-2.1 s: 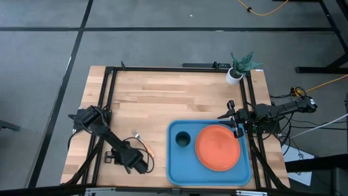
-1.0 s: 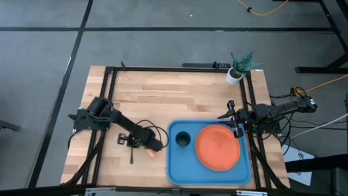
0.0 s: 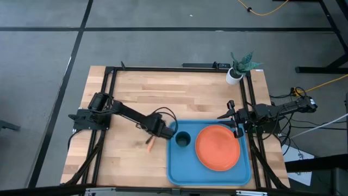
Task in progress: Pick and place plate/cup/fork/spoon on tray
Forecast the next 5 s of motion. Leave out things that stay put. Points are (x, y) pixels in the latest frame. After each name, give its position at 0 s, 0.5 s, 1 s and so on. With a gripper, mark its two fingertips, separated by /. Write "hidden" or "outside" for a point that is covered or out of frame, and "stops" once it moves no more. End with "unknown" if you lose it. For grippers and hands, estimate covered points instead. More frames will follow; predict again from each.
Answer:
robot's left gripper: (151, 129)/(151, 129) (139, 122)/(139, 122) (146, 121)/(146, 121) (155, 124)/(155, 124) (162, 130)/(163, 131) (172, 150)/(172, 150) (183, 161)/(183, 161) (190, 163)/(190, 163) (187, 156)/(187, 156) (189, 149)/(189, 149) (188, 143)/(188, 143)

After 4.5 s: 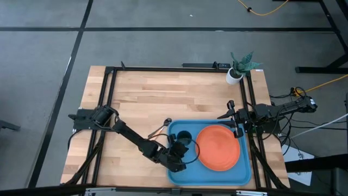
dark green cup: (184, 138) (185, 135) (185, 131) stops
robot's left gripper: (189, 149)/(189, 149) (188, 143)/(188, 143) (190, 139)/(190, 139) (181, 146)/(181, 146) (177, 143)/(177, 143) (179, 141)/(180, 142) (175, 136)/(177, 140) (164, 135)/(167, 139) (150, 126)/(154, 129) (157, 125)/(160, 129) (151, 121)/(154, 125)

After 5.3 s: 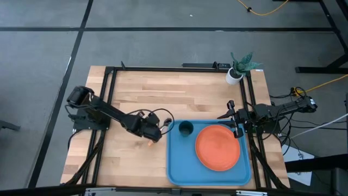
dark metal spoon: (160, 128) (160, 128) (160, 128) (159, 128) (159, 128) (158, 129) (157, 131) (158, 131) (161, 144) (165, 153) (171, 158)
robot's left gripper: (153, 124)/(156, 127) (157, 124)/(160, 127) (159, 123)/(162, 127) (161, 125)/(163, 129) (161, 125)/(163, 129) (160, 129)/(161, 131) (158, 128)/(158, 129) (160, 130)/(160, 130) (162, 144)/(162, 144) (173, 152)/(173, 152) (178, 157)/(178, 157)

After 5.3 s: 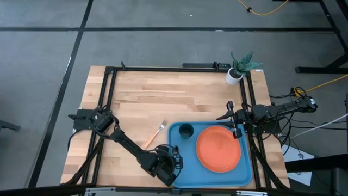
robot's left gripper: (175, 160)/(176, 160) (175, 158)/(177, 158) (180, 157)/(181, 158) (188, 155)/(189, 157) (191, 151)/(192, 152) (189, 157)/(189, 157) (186, 163)/(186, 164) (183, 167)/(183, 167) (183, 167)/(183, 168) (183, 169)/(183, 169) (181, 169)/(181, 169)

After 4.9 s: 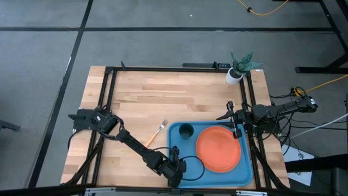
robot's left gripper: (181, 169)/(181, 169) (180, 169)/(180, 170) (179, 167)/(179, 168) (164, 150)/(164, 151) (156, 128)/(156, 128) (155, 128)/(155, 128) (157, 133)/(157, 133) (156, 136)/(157, 136) (158, 135)/(159, 136) (158, 136)/(159, 137) (152, 135)/(155, 137)

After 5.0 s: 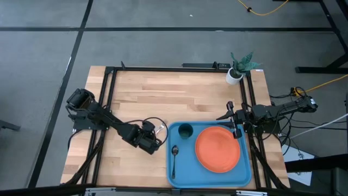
fork with peach handle: (154, 136) (154, 135) (154, 135) (154, 134) (154, 134) (154, 134) (155, 136) (158, 143) (166, 156) (171, 161) (176, 163)
robot's left gripper: (152, 135)/(155, 137) (153, 136)/(155, 138) (154, 136)/(156, 138) (153, 139)/(155, 141) (154, 139)/(156, 141) (153, 138)/(154, 139) (155, 137)/(157, 138) (162, 145)/(163, 146) (165, 157)/(167, 158) (172, 165)/(174, 165) (179, 164)/(181, 164)

